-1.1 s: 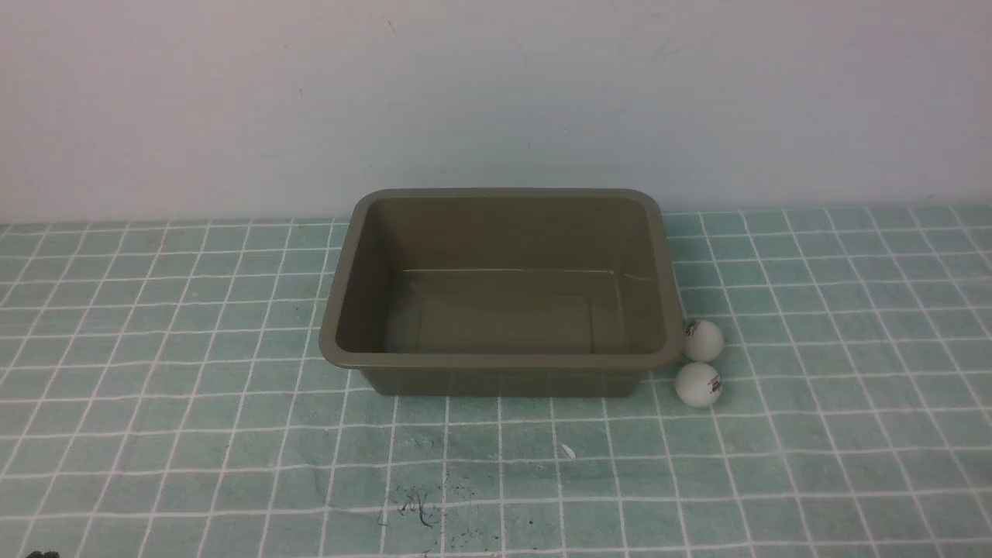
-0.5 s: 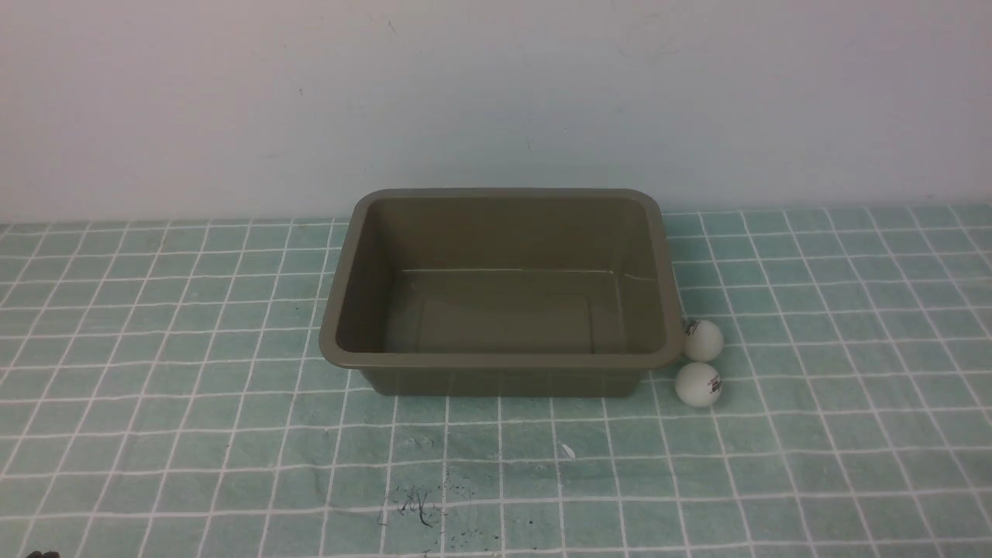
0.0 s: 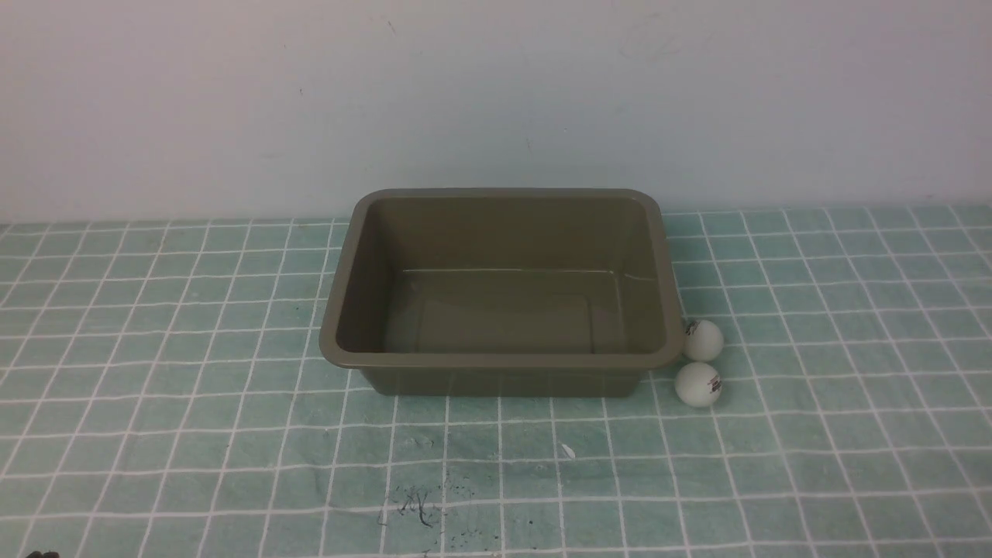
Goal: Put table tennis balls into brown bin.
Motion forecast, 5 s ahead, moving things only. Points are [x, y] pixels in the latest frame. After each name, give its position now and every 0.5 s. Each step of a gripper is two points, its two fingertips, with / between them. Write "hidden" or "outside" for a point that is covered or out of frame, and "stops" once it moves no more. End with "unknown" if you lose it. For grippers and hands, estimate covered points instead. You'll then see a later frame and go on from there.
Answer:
white table tennis ball: [697, 384] [697, 384] [697, 384] [697, 384] [697, 384] [714, 382] [716, 316] [587, 333] [503, 299] [438, 274] [428, 268]
white table tennis ball: [702, 341] [702, 341] [702, 341] [702, 341] [702, 341] [702, 341] [702, 341] [702, 341] [702, 341] [702, 341] [722, 241]
robot's right gripper: outside outside outside [800, 344]/[804, 345] [710, 361]/[762, 366] [690, 373]/[743, 382] [711, 343]/[750, 349] [597, 223]/[657, 215] [761, 271]/[823, 270] [686, 326]/[736, 333] [712, 245]/[749, 251]

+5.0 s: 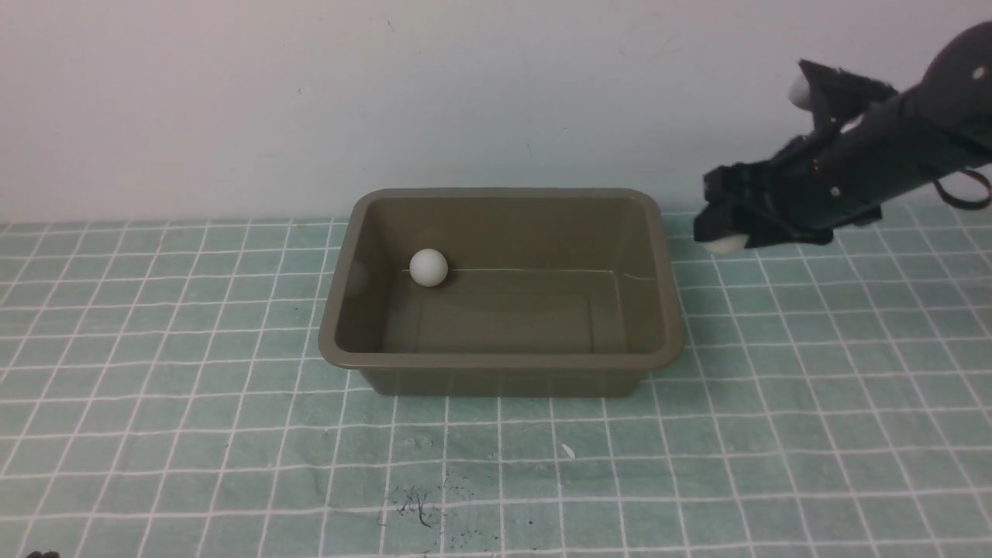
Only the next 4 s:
white table tennis ball: [428, 268] [445, 268] [457, 271] [469, 274] stops
white table tennis ball: [724, 234] [594, 329] [569, 314] [544, 300] [528, 292] stops
robot's right gripper: [702, 233]/[739, 239] [668, 164]/[730, 154] outside outside outside outside stops

